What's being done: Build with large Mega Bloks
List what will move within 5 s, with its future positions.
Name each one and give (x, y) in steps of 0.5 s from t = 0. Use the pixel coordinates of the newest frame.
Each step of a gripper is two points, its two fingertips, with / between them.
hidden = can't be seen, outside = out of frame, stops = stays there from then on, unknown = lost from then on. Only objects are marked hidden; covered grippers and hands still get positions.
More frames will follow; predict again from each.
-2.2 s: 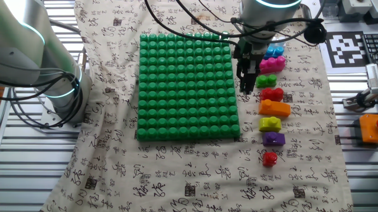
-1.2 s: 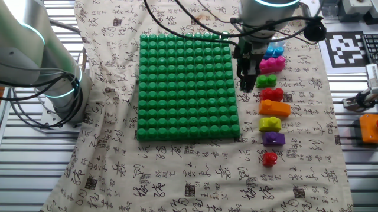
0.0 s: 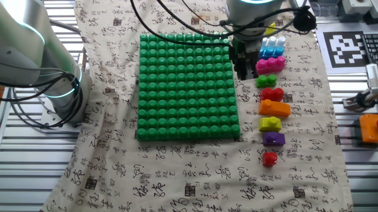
gripper: (241, 77)/(241, 77) (241, 77)/(241, 77) (241, 84)/(241, 84) (254, 117)/(254, 117) (265, 140)/(265, 140) (268, 140)/(268, 140) (268, 140)/(268, 140) (268, 140)/(268, 140) (276, 147)/(277, 153) (279, 150)/(282, 164) (276, 152)/(278, 165)

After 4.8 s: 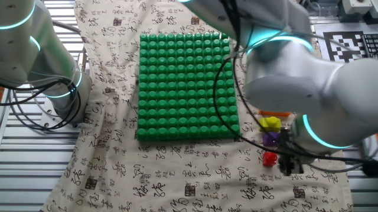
small red block: (270, 159) (270, 159) (270, 159) (270, 159) (270, 159) (270, 159) (271, 156) (271, 154) (272, 151) (260, 141) (247, 130)
gripper: (279, 152)/(280, 165) (277, 152)/(279, 166) (275, 152)/(278, 165) (276, 155)/(277, 162) (276, 155)/(277, 162) (275, 152)/(277, 164) (273, 151)/(275, 163) (274, 153)/(275, 161) (277, 147)/(279, 155) (262, 128)/(264, 136) (251, 124)/(253, 132)

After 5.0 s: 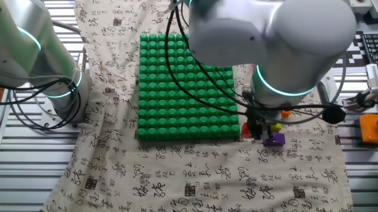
small red block: (247, 130) (251, 131) (253, 131) (253, 131) (245, 127) (241, 127) (238, 126) stops
gripper: (251, 124)/(253, 132) (258, 124)/(259, 132) (257, 124)/(259, 132) (257, 125)/(259, 132) (245, 120)/(247, 128) (241, 121)/(242, 128) (238, 119)/(240, 127) stops

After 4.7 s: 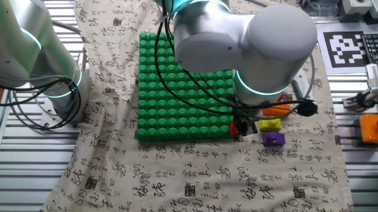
gripper: (237, 122)/(239, 129) (237, 122)/(239, 129) (237, 119)/(240, 132) (249, 118)/(253, 131) (267, 126)/(271, 138) (268, 126)/(272, 139) (268, 126)/(272, 138) (268, 126)/(270, 139) (270, 126)/(272, 139) (279, 130)/(282, 143) (276, 130)/(278, 142)

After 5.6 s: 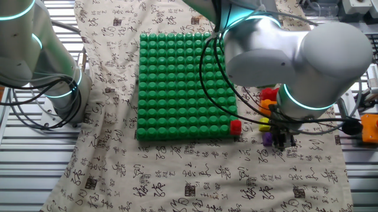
purple block: (273, 139) (273, 139) (273, 139) (281, 140) (291, 141) (300, 143) (298, 140) (287, 131) (276, 125) stops
gripper: (273, 131)/(276, 143) (273, 131)/(275, 143) (272, 132)/(274, 141) (273, 132)/(275, 140) (283, 133)/(285, 140) (302, 138)/(305, 146) (303, 138)/(305, 146) (285, 124)/(286, 132) (278, 120)/(279, 127) stops

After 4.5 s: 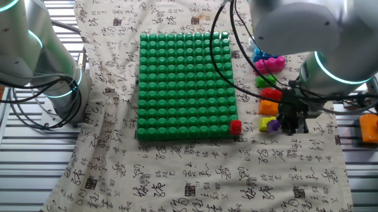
purple block: (278, 125) (277, 125) (276, 125) (253, 112) (236, 105) (231, 107) (230, 108) stops
gripper: (280, 120)/(281, 128) (278, 120)/(280, 128) (279, 119)/(280, 127) (255, 99)/(256, 107) (232, 96)/(233, 103) (229, 100)/(230, 107) (227, 101)/(228, 108) stops

